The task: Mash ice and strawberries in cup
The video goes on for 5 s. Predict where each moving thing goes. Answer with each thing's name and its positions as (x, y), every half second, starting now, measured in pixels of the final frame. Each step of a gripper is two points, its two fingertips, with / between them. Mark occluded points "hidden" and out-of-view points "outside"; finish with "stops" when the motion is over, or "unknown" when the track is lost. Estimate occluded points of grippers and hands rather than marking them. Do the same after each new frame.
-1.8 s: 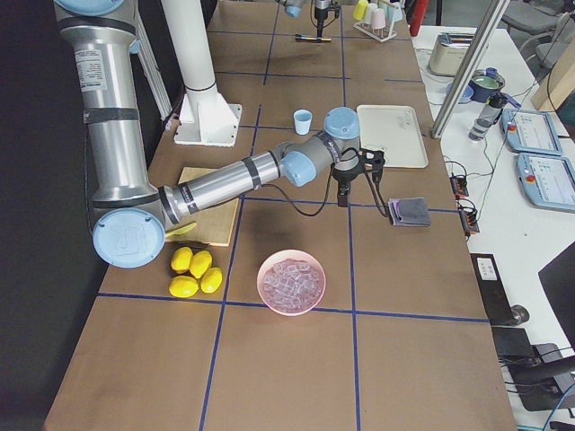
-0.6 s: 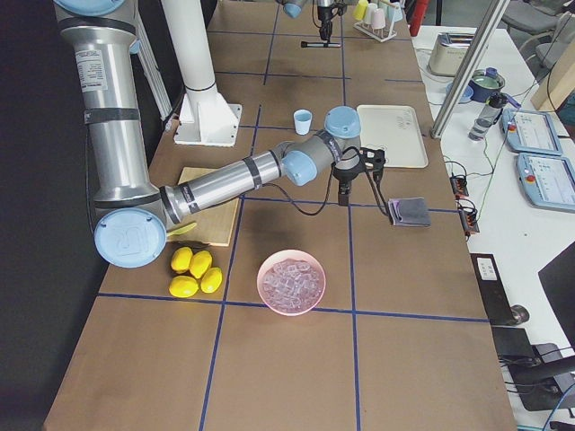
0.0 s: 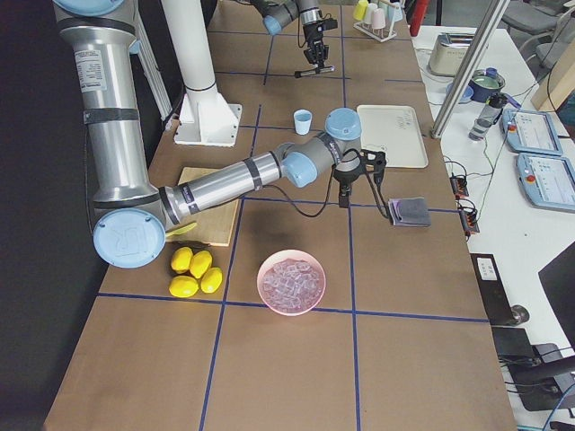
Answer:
metal muddler with black tip: (314, 72) (312, 78) (311, 84) (310, 90) (310, 96) (309, 102) (307, 104) (305, 107) (314, 94) (324, 80) (335, 67)
robot's left gripper: (321, 71)/(318, 72) (318, 77)/(313, 80) (319, 78)/(313, 80) (317, 85)/(312, 88) (315, 90)/(310, 92) (315, 95)/(309, 98) (311, 98)/(305, 101) (310, 98)/(304, 101) (313, 84)/(307, 86) (327, 70)/(322, 74) (342, 61)/(338, 66)

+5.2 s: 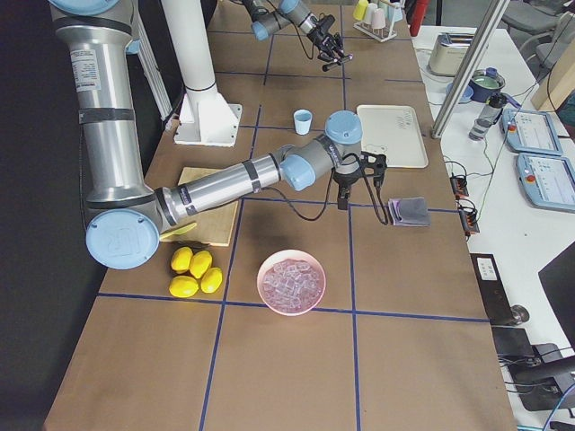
metal muddler with black tip: (337, 63) (325, 46) (315, 34) (311, 34) stops
robot's left gripper: (344, 58)/(340, 62) (333, 42)/(330, 46) (318, 31)/(317, 34) (313, 31)/(312, 34) (313, 33)/(313, 37) (314, 34)/(313, 37) (314, 34)/(314, 37) (315, 35)/(314, 38) (316, 33)/(315, 40) (319, 27)/(318, 38) (323, 6)/(322, 15)
robot's right gripper: (349, 181)/(345, 206) (348, 181)/(344, 207) (349, 182)/(345, 207) (349, 182)/(345, 207) (349, 182)/(345, 207) (349, 182)/(345, 207) (349, 182)/(345, 207) (349, 182)/(345, 207) (349, 181)/(345, 206) (349, 181)/(345, 206) (350, 192)/(346, 219)

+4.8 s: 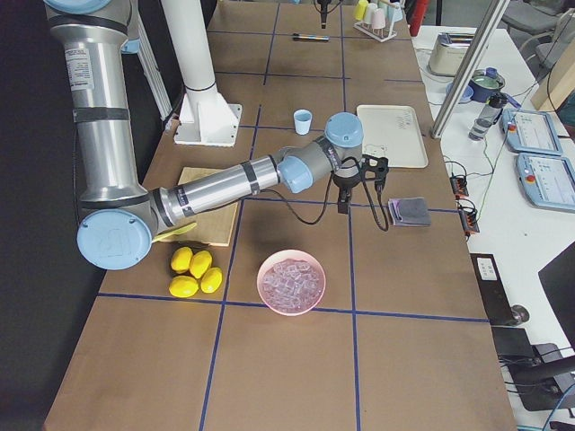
robot's left gripper: (323, 17)/(322, 26) outside outside outside outside outside stops
robot's right gripper: (350, 184)/(345, 210) (345, 213)/(344, 241) (314, 258)/(316, 290) (305, 268)/(306, 300) (304, 267)/(305, 299) (306, 264)/(309, 295) stops

